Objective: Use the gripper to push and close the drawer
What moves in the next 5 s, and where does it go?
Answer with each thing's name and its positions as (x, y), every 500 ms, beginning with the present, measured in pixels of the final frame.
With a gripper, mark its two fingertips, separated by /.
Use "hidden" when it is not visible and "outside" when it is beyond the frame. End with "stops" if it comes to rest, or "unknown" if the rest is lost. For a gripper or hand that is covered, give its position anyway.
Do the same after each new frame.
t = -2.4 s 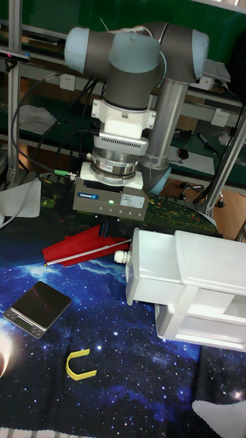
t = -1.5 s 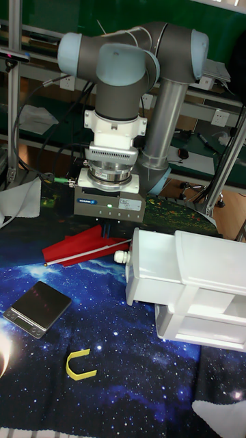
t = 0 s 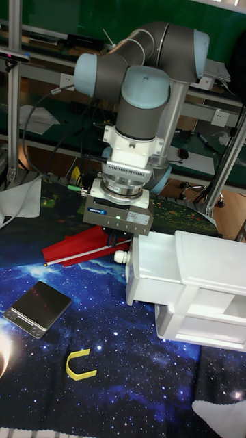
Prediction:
white plastic drawer with white knob: (174, 272) (174, 272) (174, 272) (174, 272) (174, 272) (174, 272) (175, 272) (176, 273) (179, 273) (183, 273) (189, 274)
robot gripper: (108, 246)/(113, 247) (113, 247)/(118, 247) (117, 247)/(122, 248) (121, 248)/(126, 249) (122, 248)/(126, 249) (123, 249)/(128, 250) (125, 249)/(130, 250) (127, 248)/(132, 249) (129, 248)/(134, 249) (133, 249)/(138, 249) (140, 248)/(145, 249)

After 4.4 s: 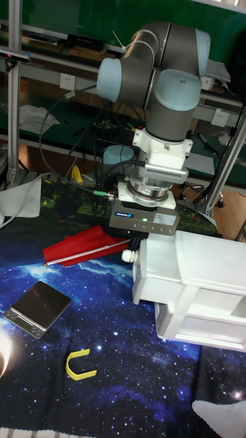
white plastic drawer with white knob: (181, 273) (188, 274) (194, 275) (201, 277) (206, 278) (211, 279) (213, 279) (214, 280) stops
robot gripper: (131, 249)/(136, 249) (138, 248)/(143, 249) (145, 247)/(150, 248) (153, 246)/(158, 247) (158, 246)/(163, 246) (163, 245)/(168, 246) (165, 246)/(170, 247) (166, 247)/(171, 247) (167, 247)/(172, 247) (163, 247)/(168, 248) (155, 245)/(160, 246)

